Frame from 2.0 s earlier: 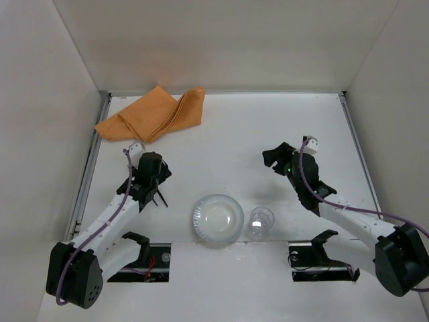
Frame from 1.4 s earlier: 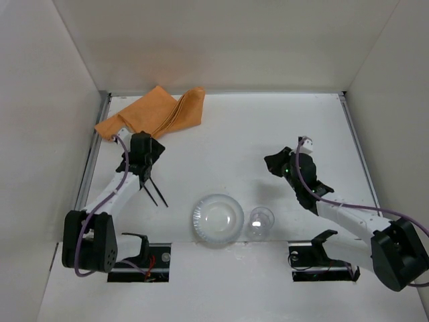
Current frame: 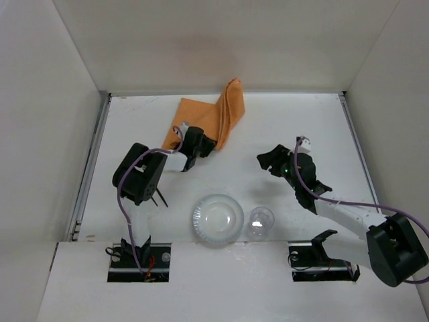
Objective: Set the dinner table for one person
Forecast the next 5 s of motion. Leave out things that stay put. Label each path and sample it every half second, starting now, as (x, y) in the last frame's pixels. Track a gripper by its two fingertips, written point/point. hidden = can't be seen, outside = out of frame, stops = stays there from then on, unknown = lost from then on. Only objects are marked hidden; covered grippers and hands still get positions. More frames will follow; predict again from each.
orange cloth placemat: (208, 121) (222, 127) (222, 127) (222, 127) (222, 127) (222, 127) (237, 135) (237, 139) (237, 142) stops
robot's left gripper: (215, 145)/(217, 143) (231, 150)/(239, 143) (181, 162)/(189, 153) (169, 171)/(176, 161) (169, 168)/(176, 158) (173, 162)/(178, 155) (179, 163)/(180, 161) (171, 169)/(173, 167) (162, 174)/(166, 168) (158, 170)/(168, 163) (148, 181)/(158, 174)
robot's right gripper: (258, 155)/(268, 159) (254, 160)/(268, 166) (239, 148)/(251, 156) (233, 144)/(241, 152) (234, 147)/(235, 148) (242, 137)/(242, 138) (281, 151)/(282, 152) (284, 167)/(285, 168) (283, 157)/(293, 166) (292, 143)/(308, 156) (276, 153)/(276, 153)

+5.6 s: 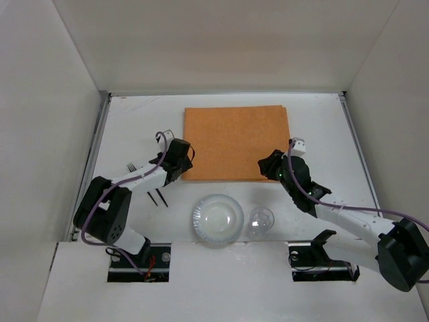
orange cloth placemat: (237, 144) (231, 146) (225, 149) stops
clear drinking glass: (261, 221) (261, 221) (261, 221) (261, 221) (261, 221) (261, 214) (261, 178) (259, 118) stops
robot's left gripper: (177, 167)/(186, 163) (179, 167)/(181, 166) (167, 172)/(170, 171) (161, 170)/(170, 165) (180, 165)/(190, 161) (179, 165)/(190, 161) (181, 165)/(191, 161) (178, 167)/(188, 163) stops
robot's right gripper: (259, 161)/(265, 162) (256, 160)/(266, 162) (252, 164)/(264, 166) (259, 180)/(263, 180) (264, 207)/(275, 206) (272, 215)/(273, 215) (271, 163)/(271, 163) (272, 116)/(272, 116) (272, 116)/(272, 116) (269, 112)/(277, 114) (258, 135)/(271, 137)

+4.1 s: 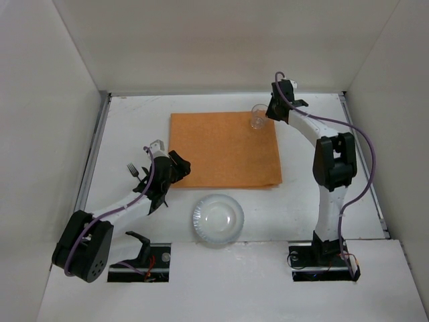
white plate: (218, 219) (218, 219) (218, 219) (218, 219) (219, 217) (223, 216) (226, 216) (227, 214) (227, 195) (220, 154) (217, 145)
robot's right gripper: (271, 116)/(272, 116) (268, 111)/(277, 113) (245, 162)/(259, 162) (236, 214)/(250, 213) (235, 214)/(237, 214) (239, 192)/(239, 192) (244, 195)/(251, 197) (241, 213)/(242, 213) (246, 202)/(246, 202) (236, 153)/(236, 153) (232, 149)/(232, 149)

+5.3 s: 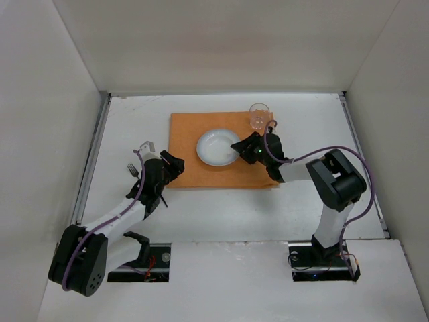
black knife: (155, 187) (155, 187) (155, 187) (155, 187) (155, 187) (185, 165) (222, 145) (233, 148) (243, 151) (249, 153) (249, 153)
robot's left gripper: (173, 165)/(182, 160) (163, 170)/(171, 166) (149, 192)/(157, 187) (154, 194)/(161, 190) (156, 191)/(160, 189) (155, 180)/(158, 178) (224, 150)/(227, 150) (251, 150)/(254, 149) (250, 156)/(253, 155) (249, 156)/(257, 154) (177, 155)/(185, 150)
robot's right gripper: (232, 145)/(237, 151) (245, 148)/(251, 152) (257, 155)/(259, 155) (253, 161)/(259, 162) (249, 164)/(259, 165) (263, 158)/(274, 162) (270, 158)/(281, 163) (274, 155)/(285, 161) (275, 155)/(286, 161) (274, 155)/(286, 161) (277, 161)/(279, 162)

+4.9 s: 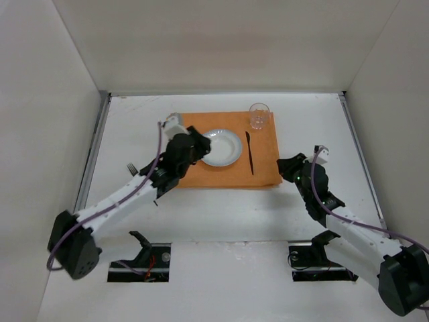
black fork: (143, 184) (144, 184) (145, 184) (144, 183) (155, 175) (187, 157) stops
robot's left gripper: (201, 144)/(210, 140) (138, 194)/(144, 188) (143, 191)/(148, 186) (146, 189)/(149, 186) (154, 183)/(156, 181) (185, 162)/(188, 161) (188, 160)/(190, 159) (188, 161)/(191, 161) (179, 157)/(191, 157) (138, 178)/(149, 169) (136, 190)/(145, 180)
robot's right gripper: (278, 160)/(280, 161) (273, 160)/(280, 163) (269, 163)/(276, 166) (267, 163)/(274, 166) (267, 163)/(274, 165) (267, 162)/(274, 165) (267, 162)/(274, 165) (266, 163)/(274, 166) (265, 162)/(276, 167) (270, 162)/(274, 164) (271, 158)/(280, 163)

